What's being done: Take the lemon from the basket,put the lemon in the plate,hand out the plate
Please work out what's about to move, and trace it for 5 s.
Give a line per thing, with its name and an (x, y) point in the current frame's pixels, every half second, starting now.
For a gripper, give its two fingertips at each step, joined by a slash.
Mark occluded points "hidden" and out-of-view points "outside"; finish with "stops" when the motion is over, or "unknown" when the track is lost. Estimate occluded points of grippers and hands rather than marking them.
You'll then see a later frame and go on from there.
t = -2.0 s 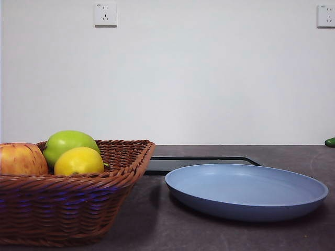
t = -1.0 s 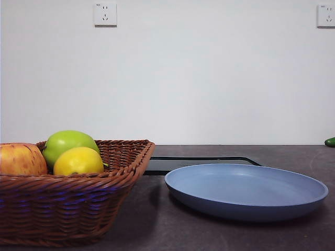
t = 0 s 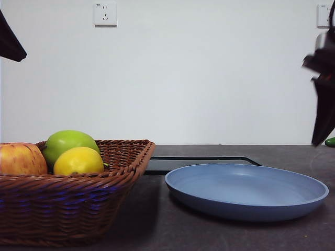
yellow lemon: (79, 168) (79, 168) (79, 168) (79, 168) (82, 169) (85, 169) (86, 161) (204, 53) (222, 96) (226, 107) (203, 119)
blue plate: (247, 192) (247, 192) (256, 185) (266, 142) (267, 143) (267, 144) (267, 145) (264, 140) (254, 130) (246, 123) (220, 129)
left gripper: (26, 55)/(20, 61) (32, 50)/(15, 66) (41, 43)/(19, 67) (80, 61)/(44, 79) (98, 135)/(55, 143) (112, 168)/(67, 168) (110, 161)/(72, 156) (226, 43)/(187, 61) (245, 91)/(203, 99) (245, 59)/(202, 76) outside
right gripper: (315, 146)/(334, 149) (298, 187)/(325, 191) (312, 175)/(320, 182) (326, 133)/(332, 140) (328, 133)/(333, 141) (329, 134)/(334, 141) (329, 134)/(334, 141) (324, 131)/(329, 138) (314, 125)/(320, 132) (303, 120)/(309, 125) (266, 126)/(270, 130)

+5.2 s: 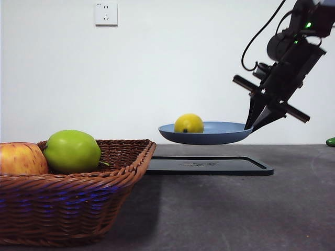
yellow lemon: (189, 127) (192, 150) stops
blue plate: (206, 133) (209, 156) stops
left gripper: outside outside outside outside (44, 2)/(41, 7) (34, 12)/(32, 18) outside outside outside outside outside
right gripper: (245, 130)/(249, 133) (247, 150)/(255, 155) (259, 109)/(270, 114) (281, 46)/(284, 45) outside (285, 22)/(287, 28) stops

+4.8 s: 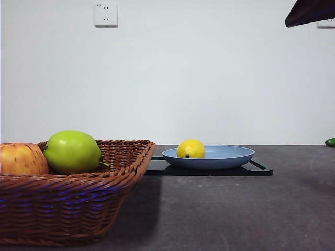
right gripper: (286, 21)/(288, 27) (286, 21)/(288, 27) (300, 4)/(303, 9) outside outside outside outside outside outside outside outside

